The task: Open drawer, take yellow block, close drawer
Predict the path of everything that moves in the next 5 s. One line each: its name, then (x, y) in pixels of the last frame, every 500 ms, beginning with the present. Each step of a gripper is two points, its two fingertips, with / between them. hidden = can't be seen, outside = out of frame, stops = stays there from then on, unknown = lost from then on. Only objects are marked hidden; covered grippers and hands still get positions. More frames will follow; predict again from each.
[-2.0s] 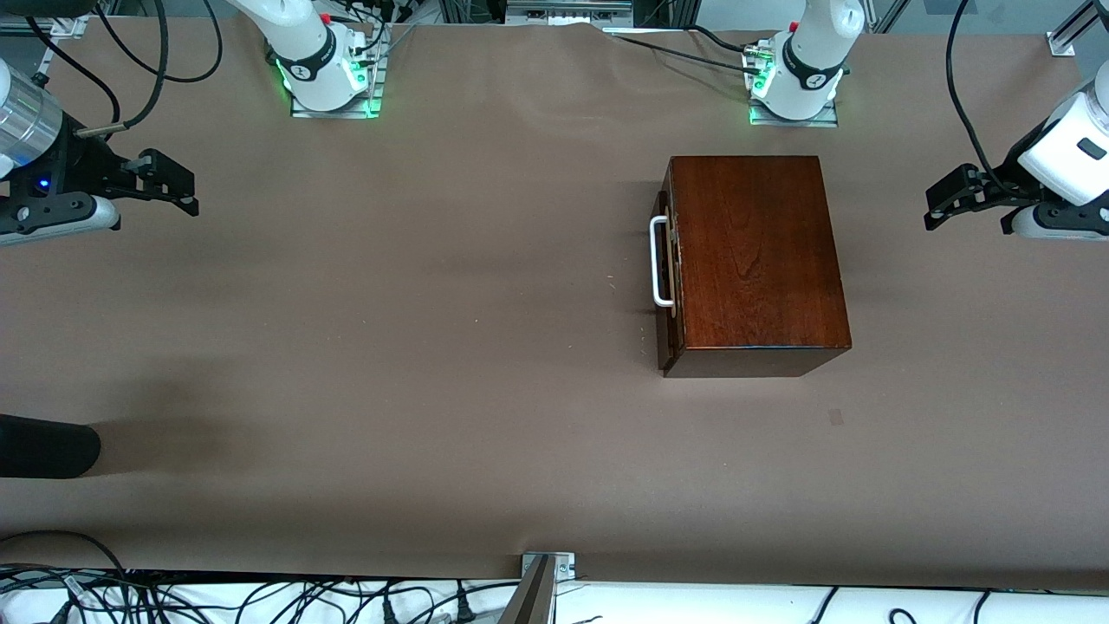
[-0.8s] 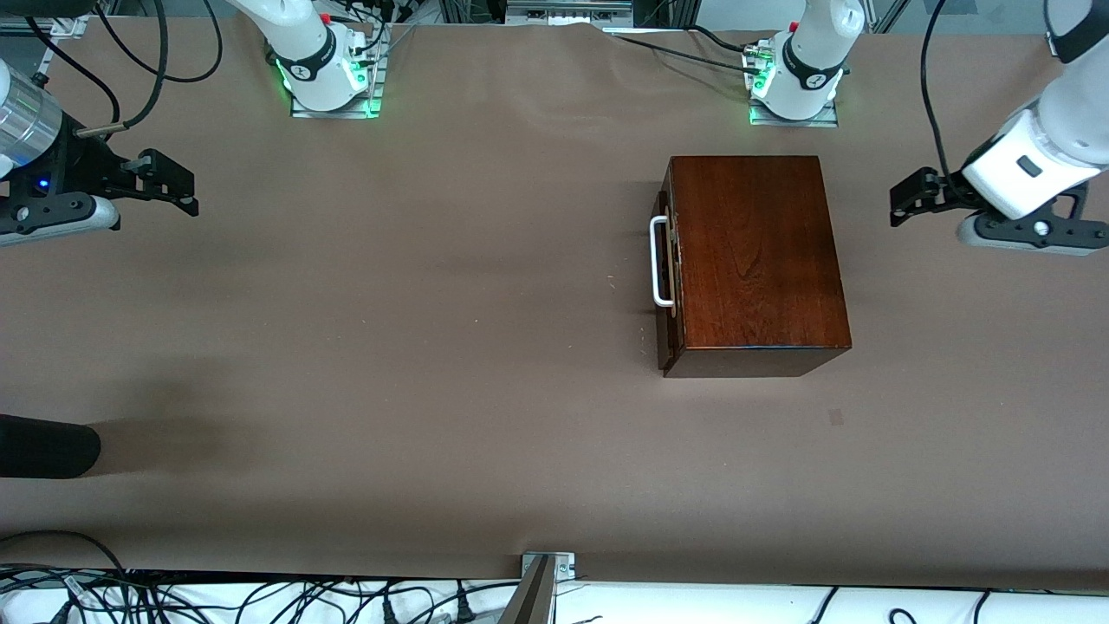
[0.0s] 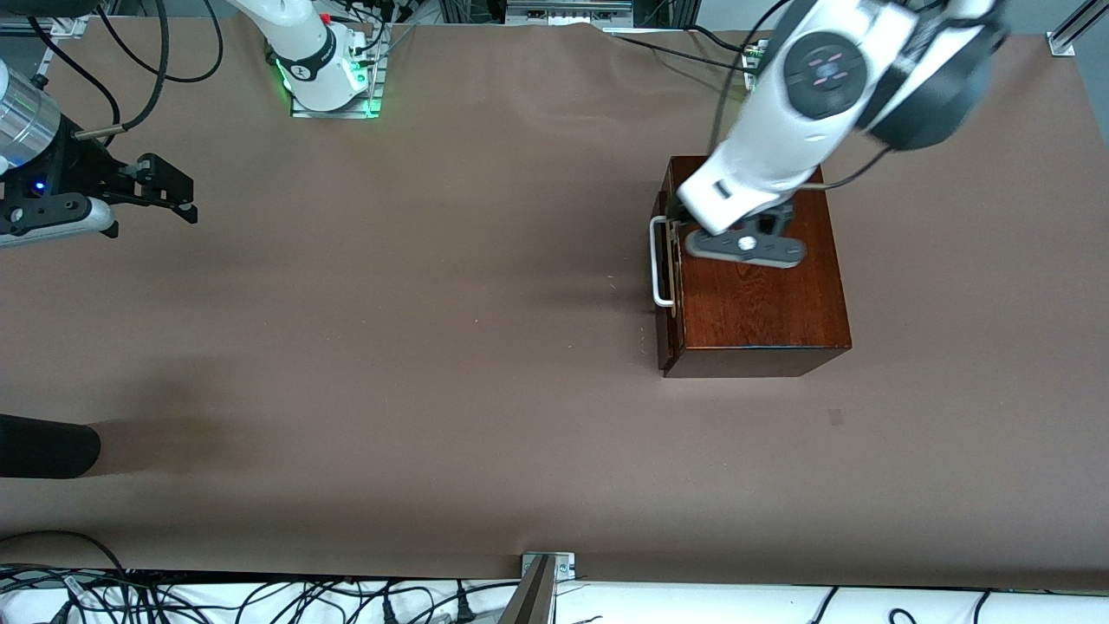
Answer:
wooden drawer with white handle: (743, 265) (743, 265) (743, 265) (743, 265) (743, 265) (739, 265) (711, 265) (698, 265) (688, 265) stops
yellow block: hidden hidden hidden hidden hidden hidden (666, 232) (653, 232) (643, 232) stops
robot's left gripper: (682, 224)/(742, 232) (626, 238)/(680, 241) (617, 251)/(666, 254) (613, 254)/(662, 256) (609, 254)/(657, 255) (606, 255)/(653, 255) (574, 245)/(620, 245) (559, 248)/(606, 248) (547, 247)/(595, 248) (615, 238)/(673, 241) (803, 270)/(873, 278)
robot's right gripper: (119, 230)/(191, 218) (121, 231)/(193, 217) (123, 231)/(195, 217) (123, 231)/(195, 217) (123, 231)/(195, 218) (123, 231)/(195, 218) (123, 231)/(195, 218) (123, 231)/(195, 218) (123, 231)/(195, 218) (123, 232)/(195, 218) (175, 243)/(244, 225)

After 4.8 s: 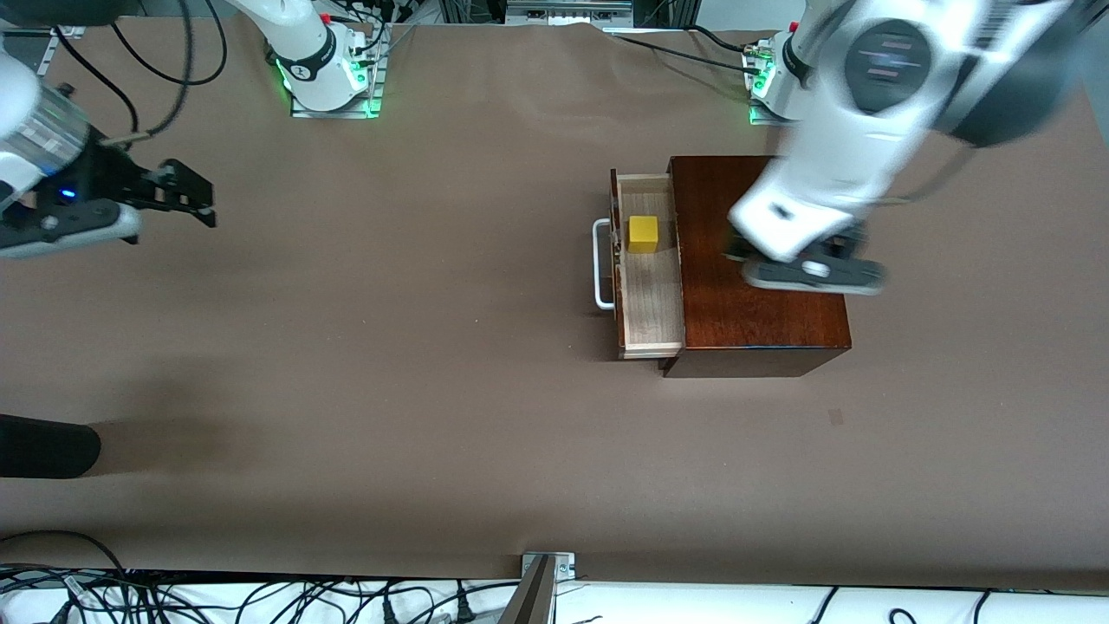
yellow block: (643, 232) (643, 232) (643, 232) (643, 232) (643, 232) (643, 236) (643, 239) (643, 241) (640, 232) (593, 201) (448, 243)
robot's left gripper: (742, 259)/(810, 263) (887, 269)/(959, 277) (921, 247)/(993, 255) (904, 233)/(974, 242) (898, 231)/(967, 240) (899, 225)/(967, 234) (899, 224)/(967, 233) (899, 224)/(967, 233) (894, 223)/(962, 233) (888, 222)/(957, 232) (819, 198)/(881, 225)
robot's right gripper: (138, 236)/(209, 221) (307, 231)/(365, 197) (511, 209)/(541, 162) (614, 227)/(621, 181) (643, 245)/(642, 202) (648, 251)/(646, 209) (644, 258)/(642, 216) (643, 254)/(642, 230) (645, 248)/(645, 223) (598, 216)/(604, 186) (410, 292)/(436, 260)

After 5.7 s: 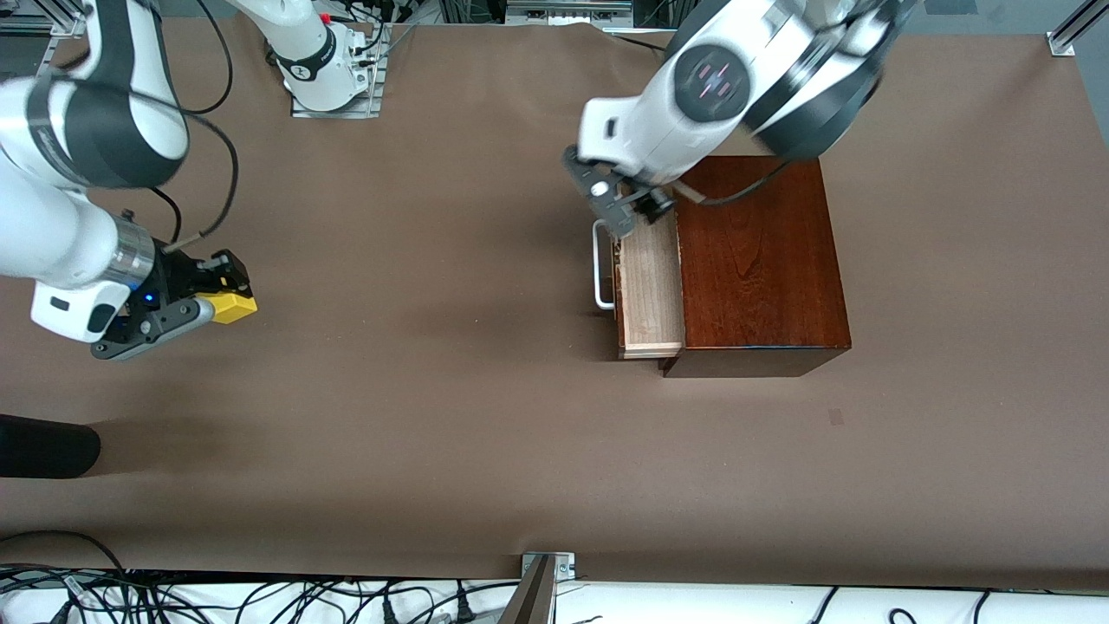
wooden drawer with white handle: (688, 265) (688, 265) (688, 265) (698, 265) (735, 265) stops
yellow block: (230, 305) (268, 305) (302, 305) (322, 303) stops
robot's left gripper: (601, 160)/(635, 208) (555, 209)/(563, 259) (573, 226)/(566, 273) (608, 227)/(605, 274) (647, 228)/(647, 277) (646, 233)/(647, 282) (609, 227)/(628, 275) (767, 262)/(819, 306) (883, 287)/(954, 319) (972, 232)/(1053, 247) (957, 210)/(1034, 220)
robot's right gripper: (214, 307)/(247, 292) (251, 309)/(281, 305) (291, 304)/(317, 303) (310, 305)/(336, 304) (315, 304)/(340, 303) (291, 305)/(337, 302) (220, 296)/(279, 286) (153, 273)/(221, 260) (133, 273)/(202, 262) stops

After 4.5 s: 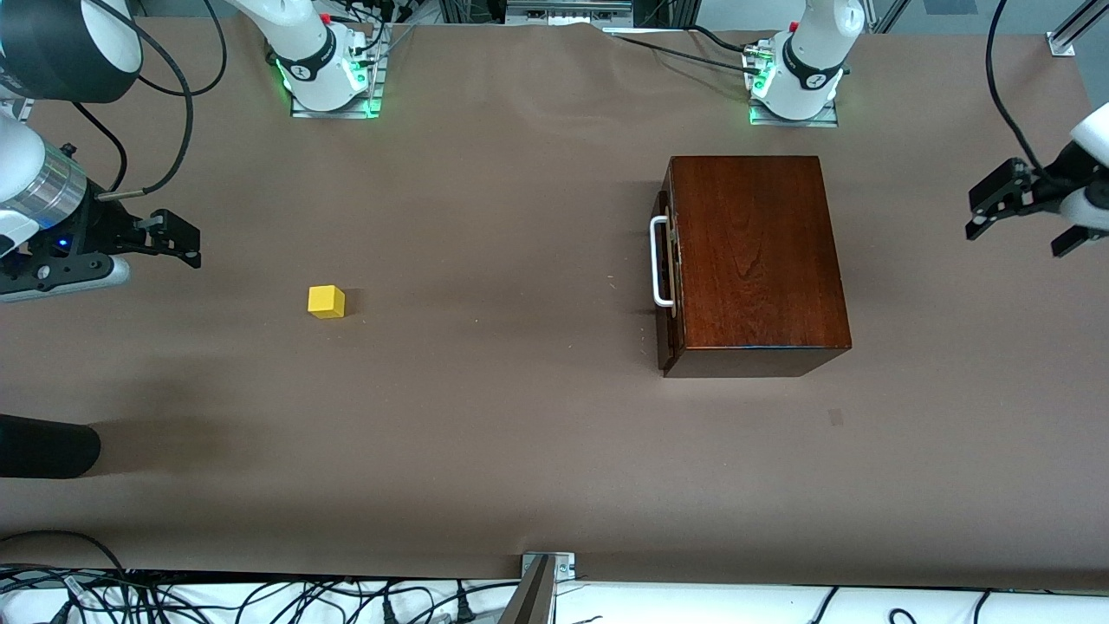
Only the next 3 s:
robot's left gripper: (972, 233)/(1052, 248) (958, 210)/(1035, 220) (955, 210)/(1032, 220) (953, 212)/(1028, 221) (939, 212)/(1010, 215) (933, 212)/(1005, 216) (930, 221)/(1000, 224)

